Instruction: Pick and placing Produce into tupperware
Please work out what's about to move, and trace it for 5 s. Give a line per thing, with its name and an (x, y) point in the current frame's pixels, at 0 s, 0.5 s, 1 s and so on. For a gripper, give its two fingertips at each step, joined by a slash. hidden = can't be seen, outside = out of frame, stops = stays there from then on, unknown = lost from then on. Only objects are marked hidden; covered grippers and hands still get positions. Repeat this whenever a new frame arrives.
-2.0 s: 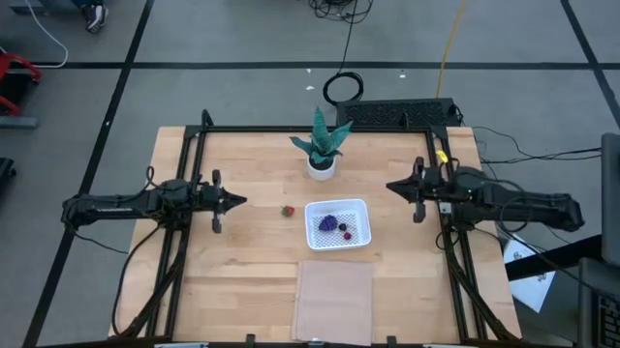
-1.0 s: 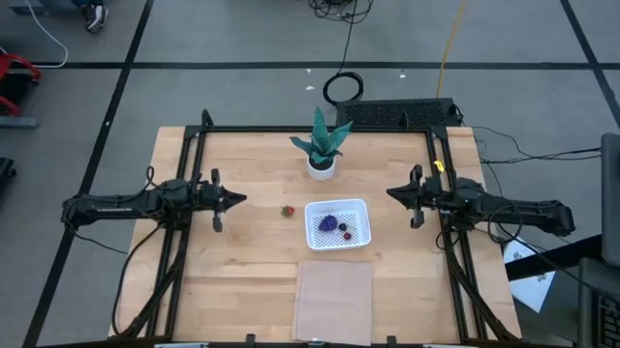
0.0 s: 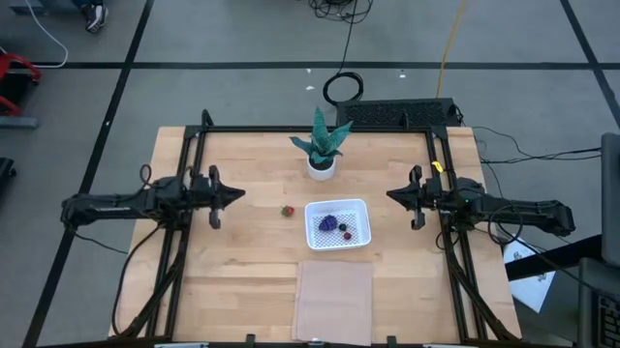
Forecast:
robot's left gripper: (246, 193)/(246, 194) (257, 181)/(257, 182) (278, 184)/(278, 185) (277, 176)/(278, 177) (277, 185)/(278, 187) (277, 188)/(283, 202) (278, 192)/(286, 211) (283, 201)/(290, 218) (287, 198)/(294, 216) stops

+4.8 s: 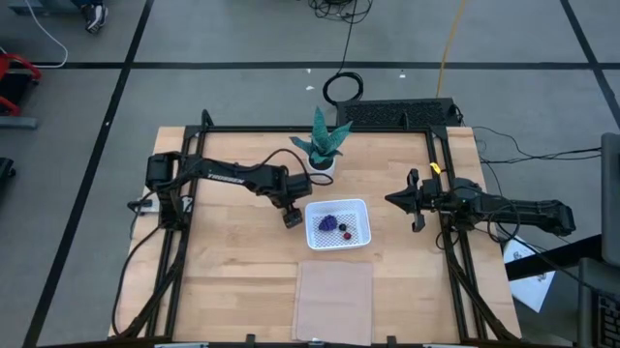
red strawberry: hidden hidden hidden hidden hidden hidden hidden hidden (294, 197) (307, 205) (316, 211)
robot's left gripper: (288, 198)/(296, 215) (290, 198)/(297, 215) (289, 200)/(296, 218) (289, 201)/(295, 219) (289, 203)/(293, 217) (286, 207)/(288, 213) (280, 193)/(283, 200) (279, 187)/(281, 195) (295, 189)/(297, 197) (307, 201)/(308, 209) (321, 209)/(321, 217)

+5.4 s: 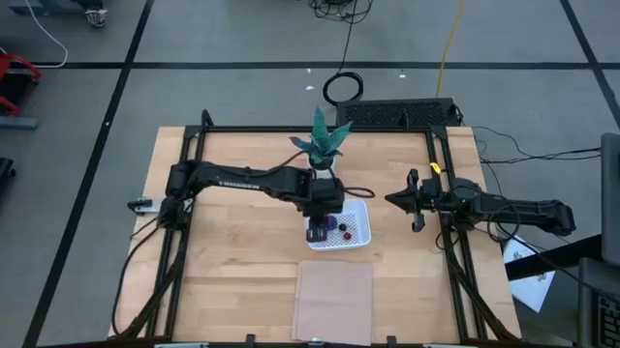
robot's left gripper: (327, 215)/(327, 223) (332, 223)/(333, 231) (332, 228)/(332, 236) (333, 231)/(332, 239) (341, 226)/(340, 234) (348, 217)/(348, 225) (348, 213)/(347, 221) (346, 213)/(346, 221) (346, 216)/(345, 224) stops

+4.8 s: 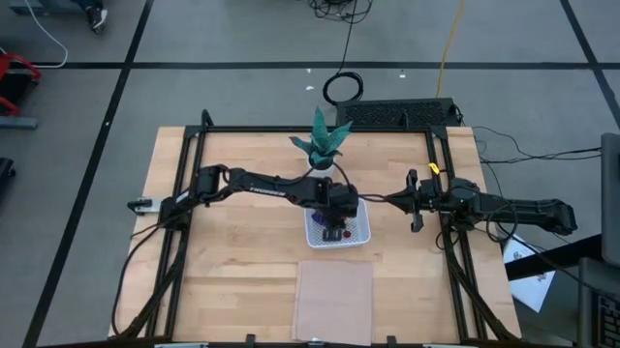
white plastic basket: (337, 222) (336, 220) (334, 218) (334, 218) (333, 218) (333, 218) (333, 218) (334, 217) (333, 213) stops
small blackberry: (342, 225) hidden hidden hidden hidden (345, 205) (345, 205) (345, 204) (347, 201) stops
small red raspberry: (347, 234) hidden hidden hidden (329, 238) hidden (329, 238) (328, 237) (326, 232) stops
robot's left gripper: (344, 215)/(343, 222) (342, 216)/(342, 223) (342, 213)/(341, 227) (345, 209)/(344, 222) (333, 213)/(333, 214) (333, 225)/(333, 226) (329, 254)/(329, 254) (321, 249)/(321, 249) (315, 239)/(315, 239) (314, 237)/(314, 237) (322, 239)/(322, 239)

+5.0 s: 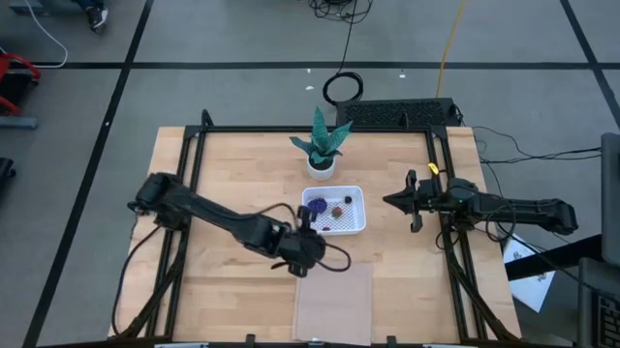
robot's left gripper: (322, 239)/(322, 239) (299, 210)/(299, 210) (283, 199)/(283, 199) (272, 192)/(272, 192) (257, 188)/(257, 189) (256, 199)/(256, 199) stops

